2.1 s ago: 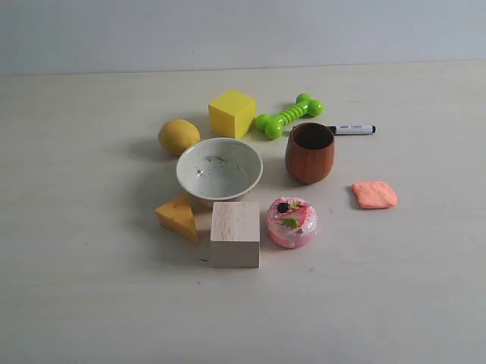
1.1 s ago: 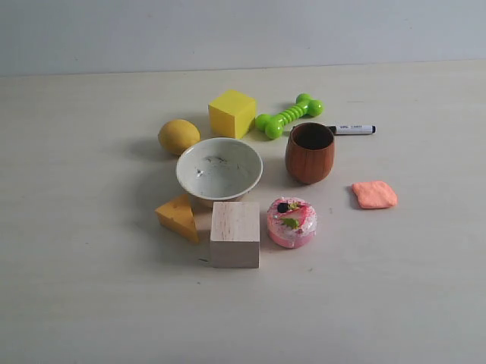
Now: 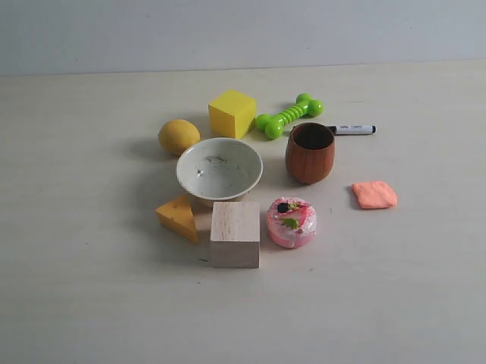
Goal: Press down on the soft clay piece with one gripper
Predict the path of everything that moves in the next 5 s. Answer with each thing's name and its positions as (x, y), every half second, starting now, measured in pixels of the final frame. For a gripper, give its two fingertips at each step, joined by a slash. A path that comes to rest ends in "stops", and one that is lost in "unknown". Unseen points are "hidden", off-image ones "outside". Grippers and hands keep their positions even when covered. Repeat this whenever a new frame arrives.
robot's right gripper: outside (470, 83)/(470, 83) (441, 76)/(441, 76) (379, 141)/(380, 141) (376, 169)/(377, 169) (383, 172)/(383, 172) (375, 183)/(376, 183) (374, 194)/(374, 194) (373, 203)/(373, 203) (372, 208)/(373, 208) (372, 209)/(372, 209)

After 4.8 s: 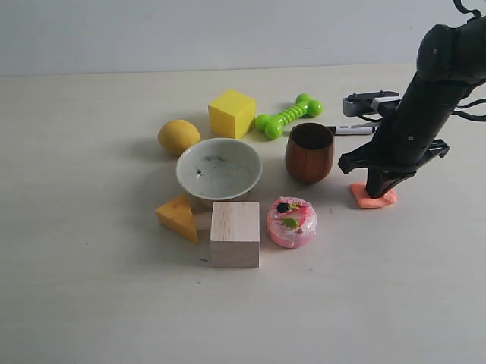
salmon-pink soft clay piece: (374, 195) (373, 195) (372, 195) (354, 196) (348, 197) (353, 198) stops
robot's right gripper: (372, 209)/(372, 209) (369, 205)/(369, 205) (362, 202)/(366, 201) (358, 199)/(363, 197) (345, 195)/(350, 194) (344, 198)/(355, 195) (343, 199)/(356, 196) (353, 152)/(353, 152) (455, 40)/(456, 40) outside outside

